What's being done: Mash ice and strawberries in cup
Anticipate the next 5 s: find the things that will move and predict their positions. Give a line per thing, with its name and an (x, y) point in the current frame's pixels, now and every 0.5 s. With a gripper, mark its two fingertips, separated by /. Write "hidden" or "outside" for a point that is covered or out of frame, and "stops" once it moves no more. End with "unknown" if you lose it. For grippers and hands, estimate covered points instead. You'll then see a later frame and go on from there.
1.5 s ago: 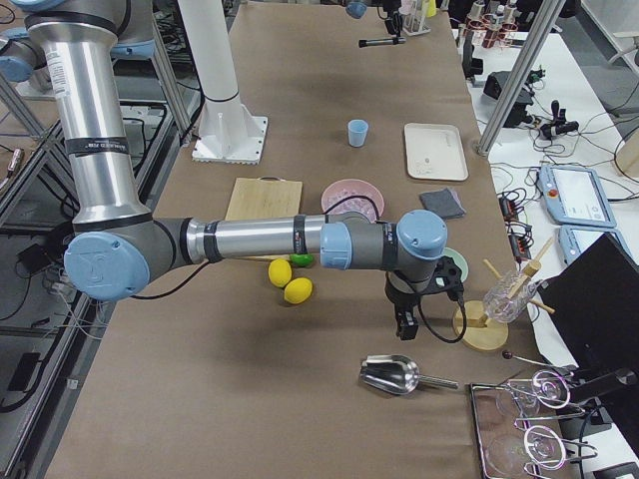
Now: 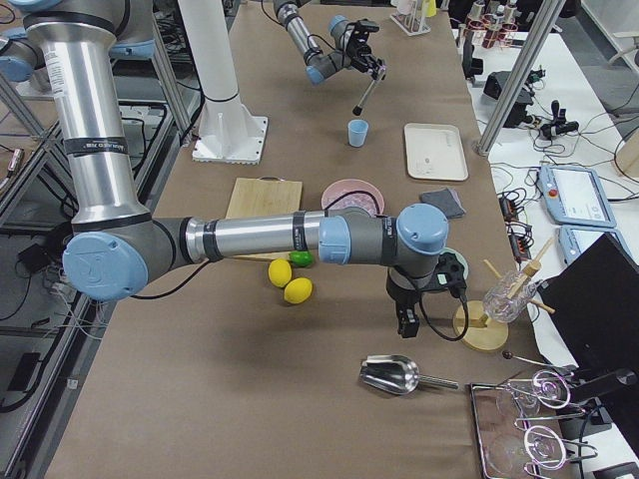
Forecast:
metal muddler with black tip: (368, 93) (368, 102) (365, 109) (364, 110) (364, 110) (365, 105) (367, 91) (368, 77) (357, 64) (357, 44) (356, 35)
robot's left gripper: (383, 77)/(377, 77) (387, 87)/(381, 88) (377, 96)/(371, 97) (384, 87)/(378, 88) (383, 86)/(377, 87) (376, 98)/(370, 99) (382, 83)/(376, 83) (385, 61)/(380, 61) (372, 65)/(369, 66) (375, 45)/(374, 47) (370, 39)/(369, 41)
robot's right gripper: (394, 295)/(402, 331) (394, 294)/(403, 330) (394, 294)/(403, 331) (394, 294)/(402, 331) (393, 294)/(402, 330) (389, 291)/(397, 327) (389, 290)/(397, 326) (390, 287)/(398, 324) (388, 282)/(395, 318) stops

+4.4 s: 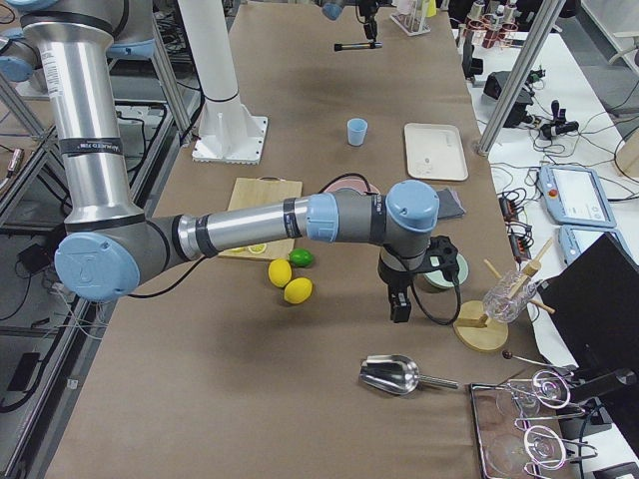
robot's left gripper: (375, 48)/(373, 49) (372, 40)/(370, 42) (368, 32)/(368, 35) (370, 33)/(370, 36) (373, 31)/(373, 36) (382, 11)/(380, 19) outside outside outside stops

